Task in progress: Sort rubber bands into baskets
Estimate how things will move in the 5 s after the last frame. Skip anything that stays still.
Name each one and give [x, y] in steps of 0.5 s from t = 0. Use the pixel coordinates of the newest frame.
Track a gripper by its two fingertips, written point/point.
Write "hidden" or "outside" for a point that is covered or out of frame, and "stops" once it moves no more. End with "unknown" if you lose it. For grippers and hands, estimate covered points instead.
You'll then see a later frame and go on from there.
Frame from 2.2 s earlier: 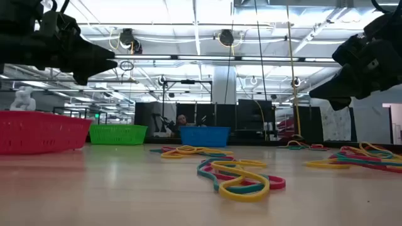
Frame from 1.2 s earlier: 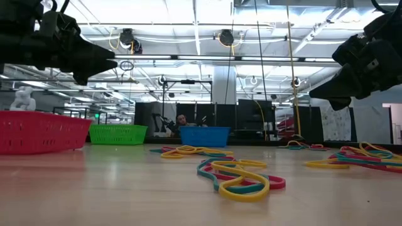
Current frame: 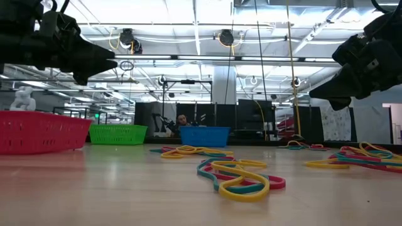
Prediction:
yellow rubber band: [197, 150] [197, 150] [197, 150] [197, 150] [197, 150] [197, 150] [197, 150] [197, 150] [199, 131] [183, 118] [185, 115]
red rubber band: [185, 151] [185, 151] [185, 151] [185, 151] [185, 151] [185, 151] [185, 151] [185, 151] [193, 136] [188, 128] [189, 133]
robot's left gripper: [118, 66]/[114, 57] [118, 64]/[114, 55] [118, 65]/[118, 51] [126, 50]/[124, 35] [151, 63]/[147, 50] [187, 107]/[189, 103] [192, 140]/[196, 141] [195, 154]/[197, 155] [204, 117]/[204, 117] [187, 98]/[187, 98] [181, 103]/[181, 103]
robot's right gripper: [309, 95]/[309, 95] [309, 95]/[309, 95] [302, 66]/[302, 66] [308, 22]/[308, 22] outside [251, 16]/[251, 16] [249, 33]/[249, 33] [249, 36]/[249, 36] stops

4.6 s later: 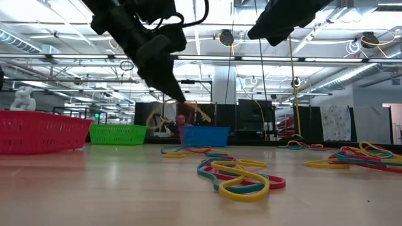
yellow rubber band: [179, 116] [186, 115] [193, 113] [200, 112] [203, 115] [205, 117] hidden hidden hidden hidden hidden
red rubber band: [187, 127] [189, 134] [192, 141] [194, 149] stops
robot's left gripper: [182, 102]/[182, 102] [181, 103]/[181, 103] [189, 94]/[189, 94] [193, 105]/[193, 105] [206, 110]/[206, 110] [200, 113]/[202, 113] [190, 108]/[192, 106] [186, 79]/[186, 76] [192, 51]/[189, 48] [184, 64]/[180, 61] [184, 62]/[179, 59]
robot's right gripper: [249, 36]/[249, 36] [248, 36]/[248, 36] [247, 36]/[247, 36] [238, 41]/[238, 41] [237, 45]/[237, 45] [238, 45]/[238, 45] [238, 46]/[238, 46] [265, 57]/[265, 57] [325, 105]/[325, 105] [339, 112]/[341, 112] [349, 134]/[358, 131]

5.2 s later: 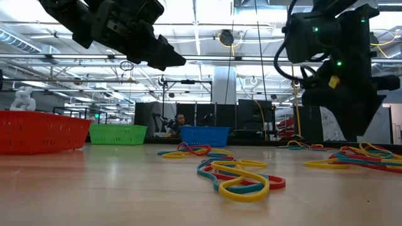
yellow rubber band: [376, 151] [376, 152] [340, 124] [303, 96] [229, 58] [220, 73] [206, 75] [196, 78] [187, 81] [196, 105] [204, 120]
robot's left gripper: [184, 62]/[179, 59] [184, 63]/[179, 60] [184, 62]/[179, 59] [184, 62]/[179, 59] [199, 47]/[195, 43] [215, 54]/[205, 41] [223, 51]/[212, 39] [218, 60]/[217, 60] [198, 65]/[198, 65] [210, 84]/[210, 84] [213, 116]/[214, 116]
robot's right gripper: [352, 140]/[362, 136] [365, 149]/[372, 145] [357, 129]/[358, 129] [307, 64]/[307, 64] [226, 15]/[226, 15] [208, 28]/[208, 28] [203, 28]/[203, 28] [206, 31]/[206, 31] [241, 63]/[245, 64] [259, 93]/[263, 90] [263, 92]/[265, 88]

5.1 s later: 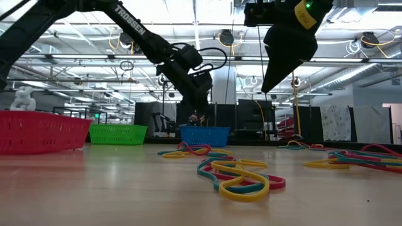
yellow rubber band: hidden hidden hidden hidden hidden hidden hidden hidden hidden [193, 89] [195, 105]
robot's left gripper: [211, 116]/[213, 116] [191, 110]/[193, 110] [142, 95]/[141, 88] [38, 55]/[22, 35] outside outside outside outside outside [193, 52]/[193, 52] [196, 93]/[196, 93]
robot's right gripper: [264, 91]/[266, 88] [265, 90]/[266, 86] [262, 90]/[264, 86] [257, 85]/[259, 83] [247, 80]/[249, 78] [240, 78]/[243, 77] [239, 79]/[242, 77] [239, 79]/[243, 78] [241, 80]/[243, 78] [245, 77]/[249, 73] [254, 101]/[254, 101]

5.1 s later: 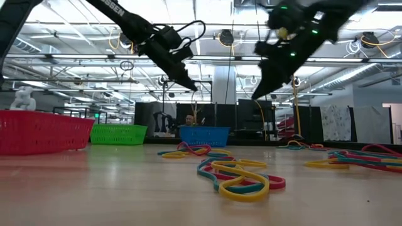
yellow rubber band: [195, 109] [204, 118] [205, 121] hidden hidden hidden hidden hidden hidden hidden hidden
yellow rubber band: [241, 180] [241, 180] [241, 180] [241, 180] [241, 180] [242, 179] [242, 179] [242, 179] [241, 178] [239, 139] [205, 99]
robot's left gripper: [197, 91]/[197, 91] [207, 101]/[207, 101] [198, 108]/[199, 109] [191, 90]/[190, 85] [204, 87]/[195, 83] [247, 89]/[241, 87] [254, 159]/[249, 164] [253, 158]/[250, 163] [244, 166]/[242, 167] [245, 90]/[245, 91] [209, 55]/[209, 56]
robot's right gripper: [253, 98]/[253, 98] [258, 64]/[258, 64] [256, 52]/[256, 52] [257, 56]/[257, 56] [258, 63]/[258, 63] [258, 64]/[258, 64] [258, 62]/[258, 62] [258, 62]/[258, 62] [258, 62]/[258, 62] [258, 64]/[258, 64] [259, 69]/[259, 69]

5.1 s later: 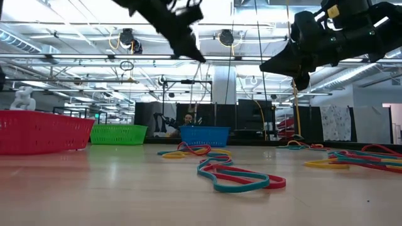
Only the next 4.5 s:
yellow rubber band: [199, 91] [200, 106] [201, 121] hidden hidden hidden hidden hidden hidden hidden
yellow rubber band: [298, 145] [298, 145] [298, 145] [298, 145] [298, 145] [298, 145] [298, 145] [295, 141] [293, 138] [266, 111]
teal rubber band: [300, 147] [300, 147] [300, 147] [300, 147] [300, 147] [300, 147] [300, 147] [300, 146] [299, 145] [273, 136]
red rubber band: [312, 147] [312, 147] [312, 147] [312, 147] [312, 147] [312, 147] [312, 147] [308, 146] [305, 144] [280, 145]
robot's left gripper: [205, 63]/[205, 63] [202, 95]/[202, 95] [201, 109]/[202, 110] [189, 109]/[189, 110] [180, 52]/[180, 51] [178, 43]/[177, 42] [175, 54]/[174, 54] stops
robot's right gripper: [259, 68]/[259, 68] [259, 69]/[259, 69] [259, 69]/[259, 69] [259, 69]/[259, 69] [257, 62]/[257, 62] [282, 101]/[282, 101] [283, 138]/[288, 137] [288, 146]/[293, 143] [290, 143]/[290, 143] [261, 88]/[261, 88]

